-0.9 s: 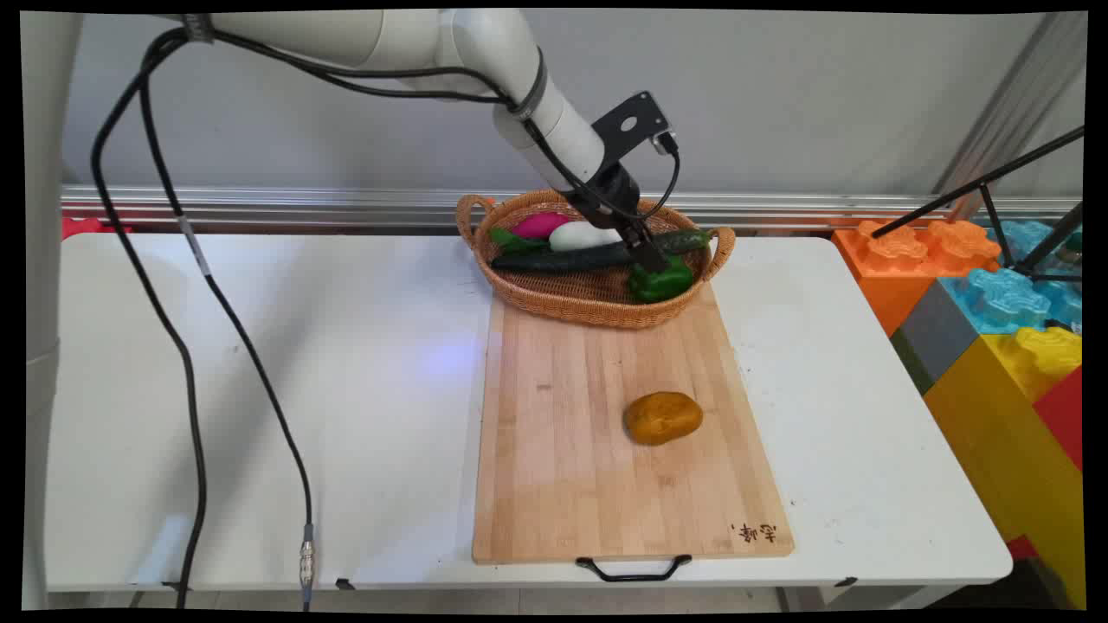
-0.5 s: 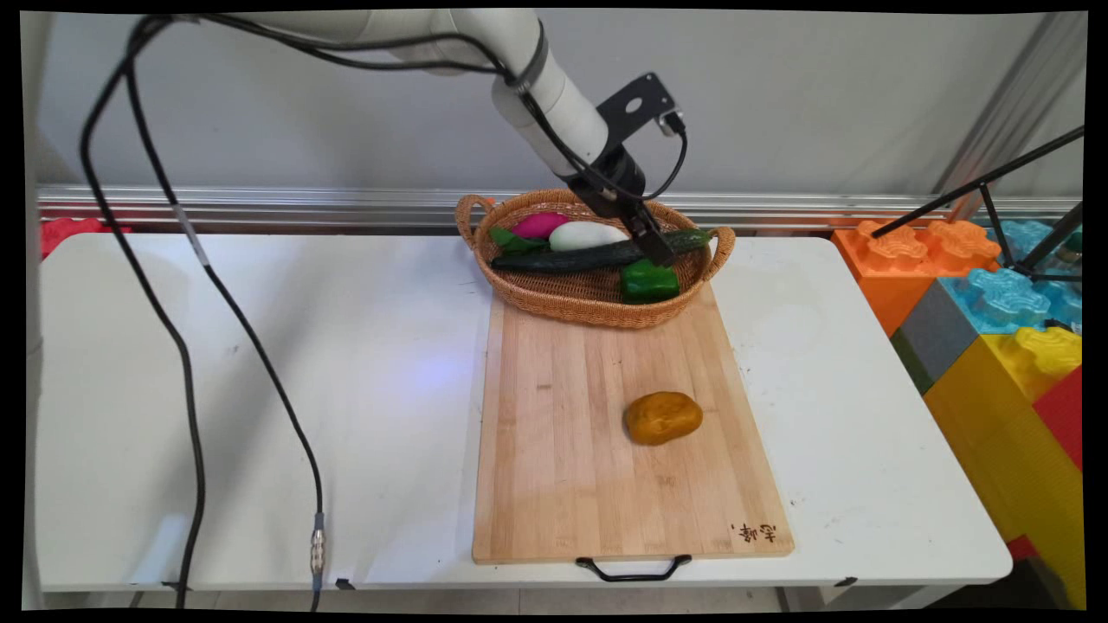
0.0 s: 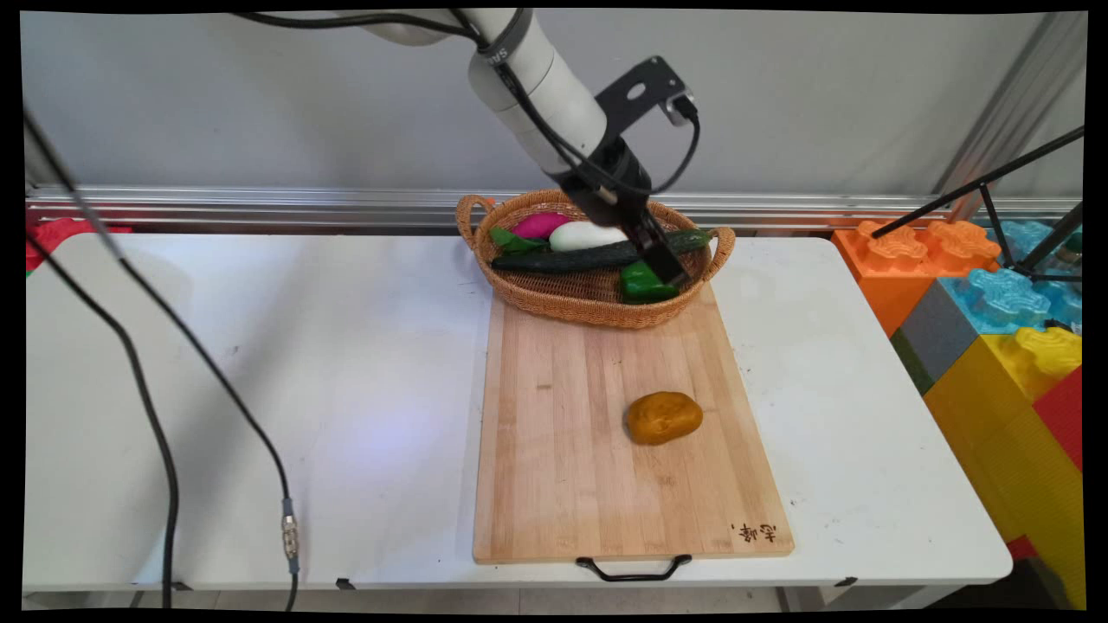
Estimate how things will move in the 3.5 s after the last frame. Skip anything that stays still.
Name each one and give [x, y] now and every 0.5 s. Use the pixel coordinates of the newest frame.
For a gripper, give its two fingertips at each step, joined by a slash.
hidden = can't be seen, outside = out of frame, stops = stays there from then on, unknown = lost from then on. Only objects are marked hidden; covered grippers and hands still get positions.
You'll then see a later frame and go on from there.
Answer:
brown potato: [663, 417] [663, 417] [663, 417] [661, 412] [626, 346] [591, 279] [551, 246] [541, 260]
black robot gripper: [679, 284]/[668, 254] [672, 376]/[662, 340] [673, 415]/[663, 376] [673, 442]/[662, 402] [637, 371]/[628, 336] [602, 300]/[594, 270] [560, 264]/[555, 237] [553, 264]/[548, 238]

